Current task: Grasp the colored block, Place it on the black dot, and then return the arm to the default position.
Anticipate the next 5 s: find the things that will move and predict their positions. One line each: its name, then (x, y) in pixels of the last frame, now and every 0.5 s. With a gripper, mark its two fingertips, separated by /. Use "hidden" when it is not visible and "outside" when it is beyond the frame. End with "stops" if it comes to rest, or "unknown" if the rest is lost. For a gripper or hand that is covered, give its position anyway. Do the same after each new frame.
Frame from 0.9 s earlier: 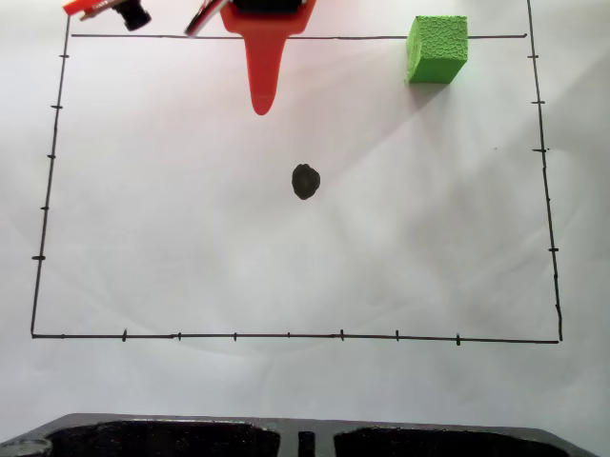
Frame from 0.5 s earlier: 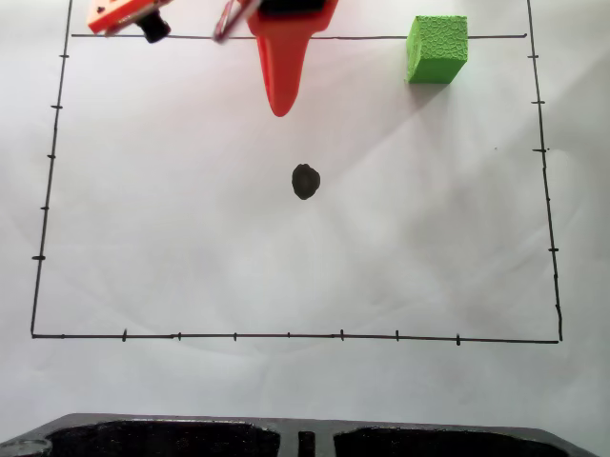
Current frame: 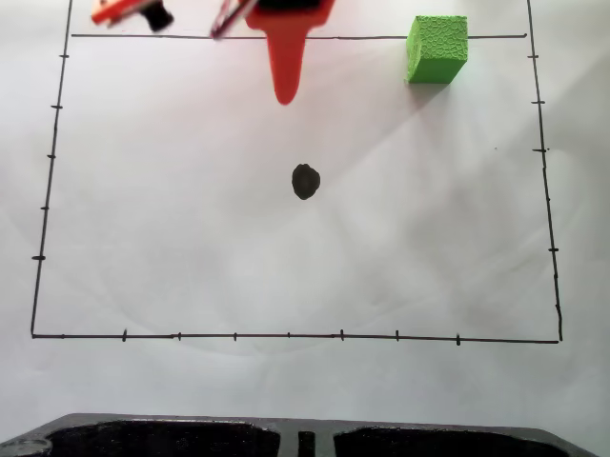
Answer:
green foam block: (437, 49) (437, 49) (437, 49) (437, 49) (437, 49) (437, 49) (437, 49) (434, 46) (432, 46) (437, 53) (408, 82)
orange robot gripper: (285, 103)/(285, 95) outside outside (439, 71)/(443, 11) (439, 87)/(441, 13) (437, 106)/(438, 14) (434, 105)/(433, 26) (430, 84)/(429, 29) (427, 71)/(425, 30) (434, 78)/(425, 38) (411, 106)/(394, 67)

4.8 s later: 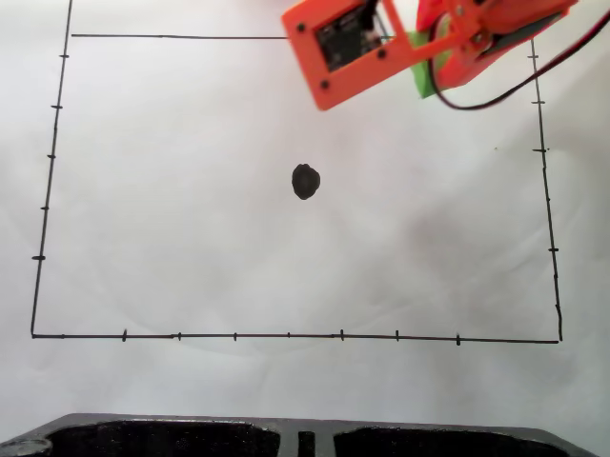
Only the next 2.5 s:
green foam block: (442, 60) (358, 116) (302, 158) (295, 176) (305, 182) (305, 182)
orange robot gripper: (442, 84)/(427, 45) (364, 139)/(345, 101) (313, 181)/(291, 143) (307, 202)/(284, 161) (326, 228)/(293, 164) (368, 248)/(294, 149)

